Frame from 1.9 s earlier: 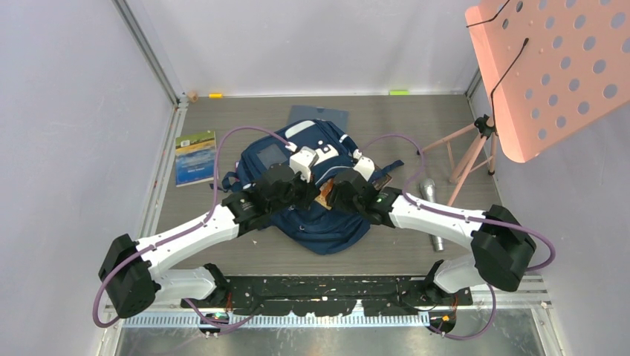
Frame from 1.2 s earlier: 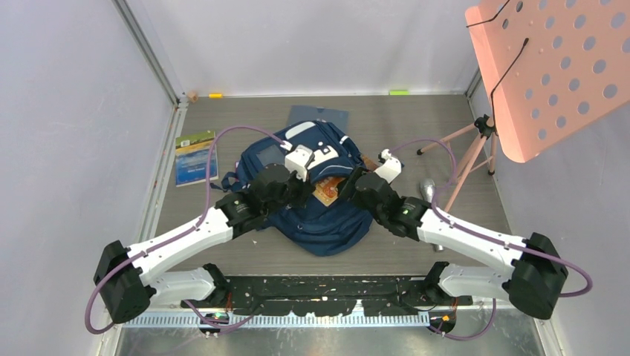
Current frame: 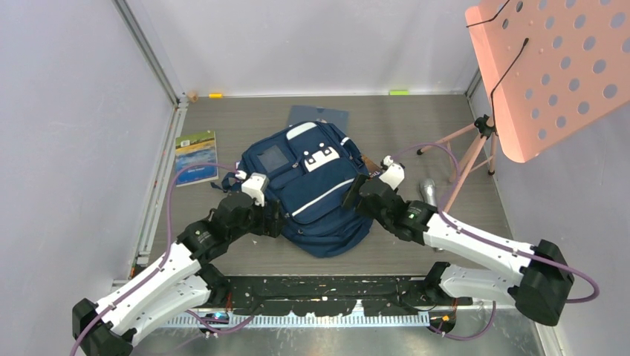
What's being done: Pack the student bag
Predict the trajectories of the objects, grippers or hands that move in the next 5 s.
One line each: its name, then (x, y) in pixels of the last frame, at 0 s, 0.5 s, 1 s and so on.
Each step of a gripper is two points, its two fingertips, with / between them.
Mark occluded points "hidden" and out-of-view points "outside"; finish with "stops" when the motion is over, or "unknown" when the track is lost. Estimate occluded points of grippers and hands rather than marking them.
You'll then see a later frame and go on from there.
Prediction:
robot's left gripper: (265, 215)/(286, 220) (272, 219)/(286, 223) (289, 216)/(299, 221) (296, 218)/(301, 220) (300, 221)/(300, 221) (308, 226)/(308, 226) (324, 233)/(324, 233) (333, 235)/(338, 236) (302, 212)/(320, 214) (296, 213)/(309, 211) (298, 217)/(307, 215)
robot's right gripper: (343, 196)/(364, 205) (349, 193)/(349, 193) (355, 189)/(355, 189) (354, 190)/(354, 190) (353, 190)/(353, 190) (353, 189)/(354, 190) (351, 190)/(352, 190) (353, 189)/(354, 190) (346, 194)/(366, 199) (324, 233)/(340, 229) (324, 232)/(334, 230)

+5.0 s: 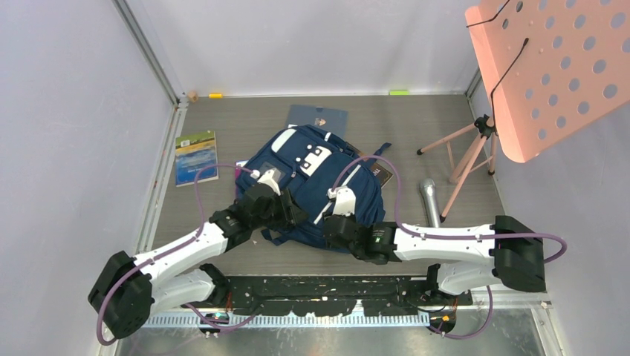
navy blue backpack: (311, 188) (311, 188) (309, 188) (306, 190) (305, 190) (304, 191) (304, 192) (300, 195) (288, 204) (275, 210) (261, 216)
magenta book: (254, 183) (254, 183) hidden hidden hidden hidden hidden hidden hidden hidden (241, 180)
robot's left gripper: (298, 217)/(307, 215) (300, 215)/(304, 214) (301, 213)/(301, 213) (291, 212)/(291, 212) (269, 207)/(291, 208) (316, 203)/(335, 222) (339, 191)/(353, 211) (338, 202)/(338, 202) (316, 215)/(316, 215) (300, 217)/(300, 217) (270, 208)/(270, 208)
robot's right gripper: (324, 232)/(334, 230) (327, 233)/(331, 232) (332, 229)/(332, 229) (356, 204)/(356, 204) (361, 194)/(361, 194) (360, 196)/(361, 196) (360, 196)/(360, 196) (360, 192)/(360, 192) (348, 195)/(349, 195) (335, 186)/(344, 184) (348, 173)/(373, 174)

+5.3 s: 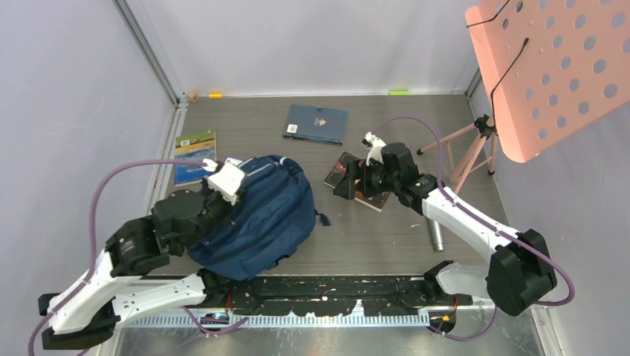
navy blue backpack: (252, 216) (245, 219) (238, 221) (241, 209) (251, 187) (260, 168) (264, 173) (278, 178) (288, 178) stops
robot's left gripper: (245, 187)/(245, 188) (225, 185)/(225, 185) (225, 188)/(225, 188) (229, 186)/(229, 187) (270, 151)/(270, 151) (252, 117)/(252, 117) (263, 129)/(263, 129) (282, 138)/(282, 138) (295, 138)/(295, 138) (303, 140)/(303, 140) (305, 142)/(305, 142)
robot's right gripper: (334, 192)/(352, 189) (310, 192)/(323, 182) (294, 194)/(304, 181) (288, 187)/(289, 185) (326, 176)/(327, 175) (332, 176)/(333, 175) (332, 172)/(332, 171) (337, 167)/(338, 166) (350, 165)/(351, 164) (354, 167)/(355, 166) (356, 166)/(357, 165)

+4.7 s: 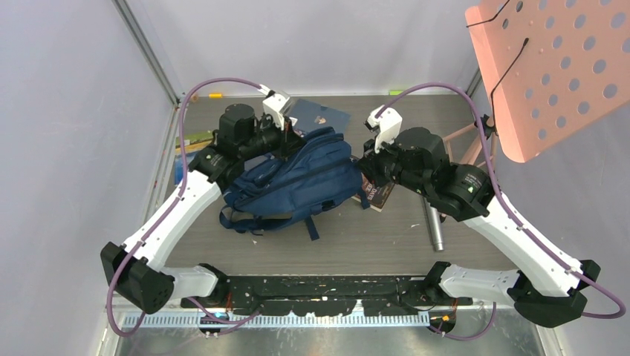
navy blue backpack: (292, 179) (290, 179) (282, 185) (281, 190) (283, 192) (283, 192) (284, 192) (285, 192) (286, 191) (287, 188) (289, 186)
robot's left gripper: (304, 140)/(304, 140) (299, 138)/(299, 138) (288, 150)/(288, 150) (298, 160)/(298, 160) (298, 163)/(298, 163) (299, 162)/(299, 162) (300, 162)/(300, 162) (302, 163)/(302, 163) (310, 165)/(310, 165) (314, 163)/(314, 163) (320, 157)/(321, 157)
robot's right gripper: (355, 165)/(357, 164) (351, 168)/(352, 167) (373, 150)/(373, 150) (332, 205)/(347, 192) (334, 194)/(343, 186) (340, 201)/(349, 195) (340, 201)/(343, 199) (347, 202)/(347, 202) (338, 210)/(338, 210) (311, 221)/(311, 221) (288, 222)/(288, 222)

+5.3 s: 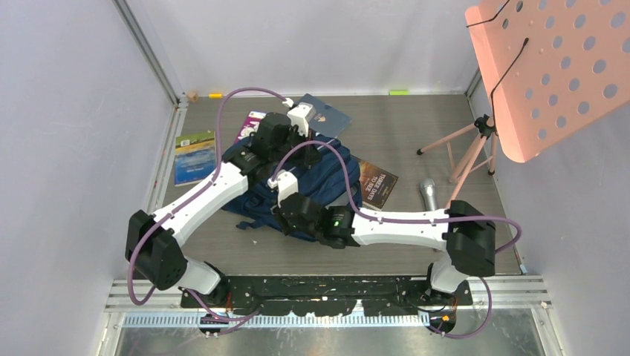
navy blue backpack: (290, 186) (289, 187) (288, 187) (284, 190) (278, 194) (273, 197) (268, 202) stops
robot's left gripper: (321, 155)/(321, 155) (316, 152)/(317, 152) (313, 152)/(314, 152) (308, 148)/(308, 148) (292, 151)/(292, 151) (283, 170)/(284, 170) (273, 191)/(273, 191) (275, 193)/(275, 193) (277, 195)/(277, 195) (273, 192)/(288, 205) (294, 182)/(311, 184)
robot's right gripper: (276, 215)/(276, 215) (260, 213)/(260, 213) (252, 215)/(252, 215) (246, 226)/(257, 211) (269, 234)/(285, 209) (332, 184)/(359, 170) (368, 196)/(395, 191) (362, 204)/(384, 190) (366, 202)/(375, 194) (368, 192)/(368, 192) (363, 174)/(363, 174)

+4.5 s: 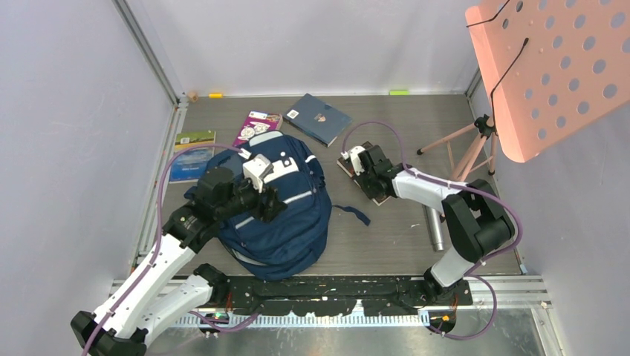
brown Three Days to See book: (366, 175) (363, 177) (362, 179) (361, 180) (361, 181) (358, 183) (343, 160) (309, 175) (301, 192) (302, 195) (313, 187)
robot's left gripper: (273, 192)/(287, 204) (292, 183)/(309, 185) (329, 172)/(345, 167) (340, 169)/(357, 163) (356, 167)/(357, 167) (361, 164)/(361, 164) (345, 140)/(345, 140) (306, 154)/(306, 154) (288, 184)/(288, 184) (288, 185)/(288, 185) (279, 181)/(289, 182)
robot's right gripper: (369, 192)/(369, 192) (364, 174)/(364, 174) (358, 181)/(358, 181) (357, 181)/(357, 181) (353, 185)/(358, 184) (359, 163)/(381, 160) (366, 158)/(388, 158) (334, 159)/(349, 157) (312, 183)/(326, 181) (308, 195)/(322, 193) (320, 192)/(322, 192)

